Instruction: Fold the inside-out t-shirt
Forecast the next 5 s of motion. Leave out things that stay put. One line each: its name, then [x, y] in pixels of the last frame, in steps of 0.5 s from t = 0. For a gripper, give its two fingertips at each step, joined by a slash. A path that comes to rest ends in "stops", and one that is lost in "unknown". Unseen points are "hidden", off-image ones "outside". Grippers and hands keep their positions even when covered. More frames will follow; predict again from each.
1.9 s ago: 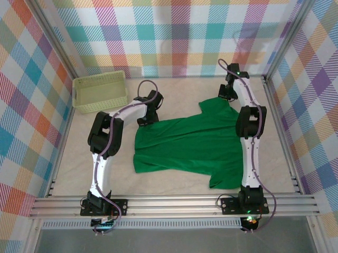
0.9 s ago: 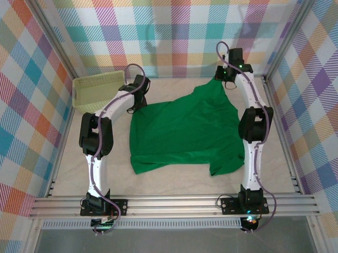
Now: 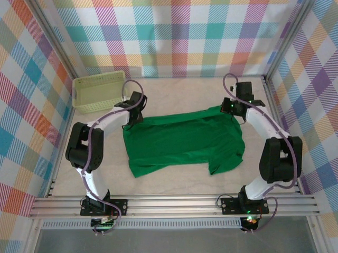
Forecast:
green t-shirt: [188, 139] [190, 141] [190, 141] [190, 141] [190, 149] stops
robot's left gripper: [131, 119]/[131, 119] [131, 131]/[133, 131] [129, 127]/[137, 125] [135, 136]/[141, 135] [127, 149]/[132, 147] [134, 132]/[140, 129] [135, 140]/[142, 138] [127, 144]/[134, 142] [136, 135]/[142, 133] [135, 137]/[141, 135] [133, 136]/[140, 134]
robot's right gripper: [224, 107]/[225, 107] [227, 122]/[228, 123] [219, 111]/[227, 114] [204, 119]/[214, 122] [208, 130]/[216, 132] [203, 125]/[212, 127] [203, 128]/[212, 129] [205, 126]/[214, 128] [204, 129]/[211, 130] [205, 135]/[210, 135] [209, 135]/[216, 135]

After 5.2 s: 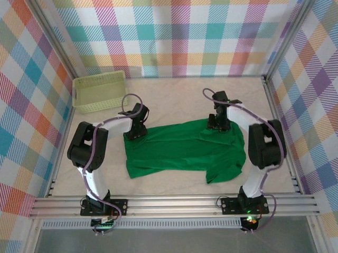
green t-shirt: [189, 148] [191, 133] [190, 127] [190, 127] [190, 127] [190, 127] [190, 127] [190, 127] [190, 127] [187, 125] [185, 122]
robot's left gripper: [133, 136]/[140, 133] [137, 121]/[144, 118] [130, 112]/[141, 108] [125, 143]/[133, 139] [131, 140]/[136, 137] [132, 138]/[133, 137] [133, 135]/[133, 135] [134, 136]/[134, 136] [135, 137]/[135, 137] [132, 138]/[133, 138] [130, 132]/[131, 132]
robot's right gripper: [211, 127]/[218, 129] [215, 110]/[222, 113] [217, 108]/[226, 111] [219, 138]/[229, 141] [222, 143]/[231, 147] [225, 143]/[234, 148] [230, 147]/[239, 152] [231, 145]/[239, 148] [233, 146]/[235, 147] [242, 134]/[242, 134] [245, 106]/[246, 106]

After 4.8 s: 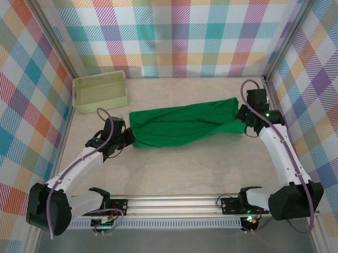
green t-shirt: [185, 122] [186, 121] [186, 121] [186, 121] [186, 121] [185, 122] [183, 126] [182, 129] [182, 130] [181, 133] [192, 131]
robot's left gripper: [132, 136]/[133, 136] [129, 125]/[129, 125] [128, 123]/[128, 123] [124, 122]/[131, 120] [135, 119]/[143, 117] [133, 125]/[141, 122] [129, 147]/[139, 143] [128, 145]/[139, 141] [127, 145]/[138, 141] [126, 144]/[137, 139] [132, 139]/[143, 135]
robot's right gripper: [247, 115]/[247, 115] [240, 94]/[241, 95] [232, 96]/[233, 96] [227, 98]/[236, 100] [214, 104]/[225, 108] [220, 108]/[229, 113] [217, 104]/[228, 107] [217, 101]/[233, 103] [214, 106]/[229, 106] [215, 112]/[220, 112] [236, 115]/[236, 115]

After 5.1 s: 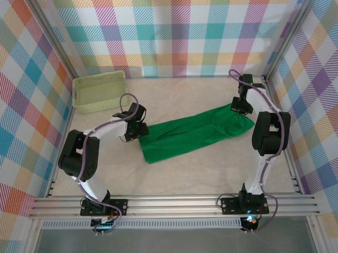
green t-shirt: [195, 131] [196, 130] [198, 128] [188, 133] [183, 137] [179, 139] [177, 141] [174, 142] [173, 143] [173, 141] [171, 141]
robot's left gripper: [132, 136]/[144, 132] [142, 138]/[153, 135] [151, 143]/[159, 141] [151, 144]/[158, 142] [154, 144]/[160, 142] [152, 145]/[158, 143] [149, 146]/[155, 144] [139, 149]/[145, 146] [141, 141]/[149, 138] [148, 147]/[155, 145] [141, 140]/[149, 138]
robot's right gripper: [238, 112]/[239, 112] [237, 107]/[238, 108] [227, 100]/[228, 100] [198, 111]/[199, 111] [178, 122]/[178, 122] [167, 126]/[168, 127] [163, 129]/[164, 130] [155, 132]/[162, 133] [173, 120]/[181, 120] [189, 130]/[196, 131] [191, 130]/[199, 132]

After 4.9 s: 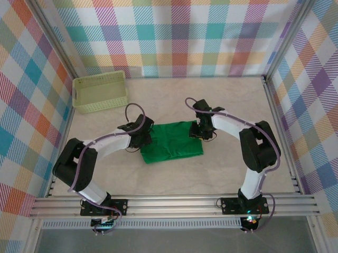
robot's left gripper: [140, 141]/[147, 139] [152, 152]/[160, 151] [142, 143]/[149, 141] [136, 139]/[146, 136] [135, 148]/[143, 145] [149, 131]/[157, 128] [149, 130]/[158, 126] [154, 131]/[161, 128] [148, 133]/[157, 129] [151, 134]/[159, 131] [154, 133]/[157, 132]
robot's right gripper: [192, 136]/[200, 137] [182, 116]/[189, 117] [198, 136]/[204, 138] [187, 125]/[195, 126] [184, 147]/[191, 147] [183, 145]/[192, 145] [182, 128]/[192, 129] [182, 130]/[190, 131] [185, 131]/[186, 131] stops

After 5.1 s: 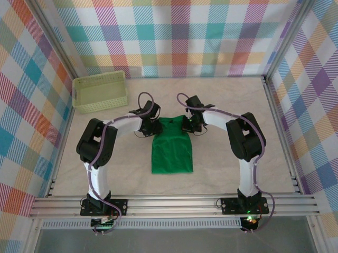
green t-shirt: [172, 145] [172, 149] [172, 140] [176, 115] [179, 125] [179, 136] [176, 135] stops
robot's left gripper: [157, 132]/[159, 131] [155, 132]/[155, 132] [153, 126]/[153, 126] [159, 81]/[159, 81] [168, 140]/[168, 140] [159, 136]/[160, 136] [157, 134]/[158, 134] [149, 133]/[158, 131] [157, 143]/[166, 142] [139, 127]/[158, 124] [97, 130]/[116, 124]
robot's right gripper: [184, 131]/[184, 131] [188, 134]/[188, 134] [188, 124]/[188, 124] [194, 74]/[195, 74] [197, 133]/[197, 133] [194, 131]/[194, 131] [193, 132]/[194, 133] [191, 127]/[200, 129] [192, 141]/[199, 142] [197, 126]/[209, 126] [227, 118]/[246, 120]

